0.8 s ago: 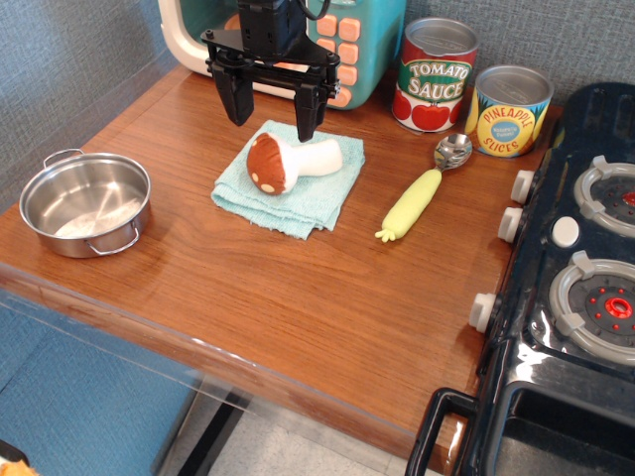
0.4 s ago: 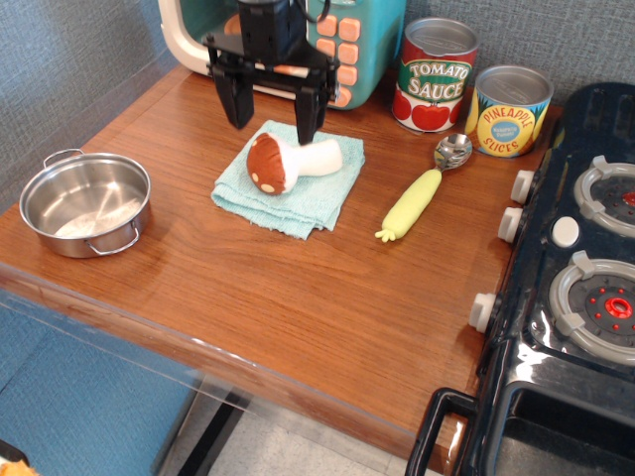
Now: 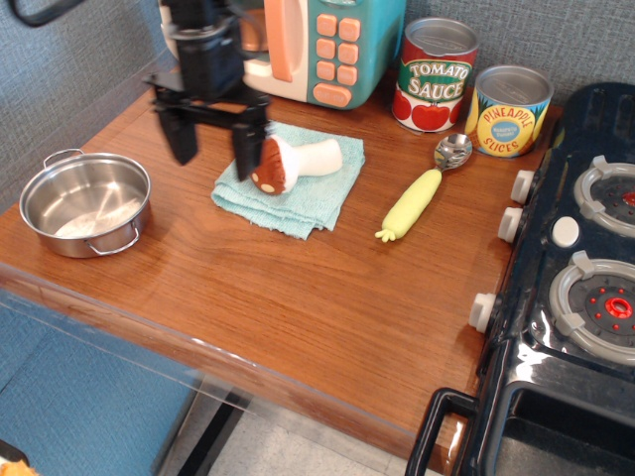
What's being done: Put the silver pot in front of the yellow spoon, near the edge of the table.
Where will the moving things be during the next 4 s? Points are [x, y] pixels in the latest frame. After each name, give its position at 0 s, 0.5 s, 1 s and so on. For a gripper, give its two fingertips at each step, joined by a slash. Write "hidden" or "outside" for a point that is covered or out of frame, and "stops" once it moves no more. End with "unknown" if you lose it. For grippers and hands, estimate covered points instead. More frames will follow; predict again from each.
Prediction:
silver pot: [86, 203] [86, 203] [86, 203] [83, 201] [86, 203] [198, 246] [266, 275] [277, 285] [284, 291]
black robot gripper: [185, 163]/[245, 179] [112, 173]/[172, 194] [106, 203]/[159, 219] [122, 215]/[151, 226] [127, 209]/[144, 221] [240, 265]/[254, 277] [306, 309]/[320, 323] [308, 323]/[332, 343] [293, 315]/[340, 349]

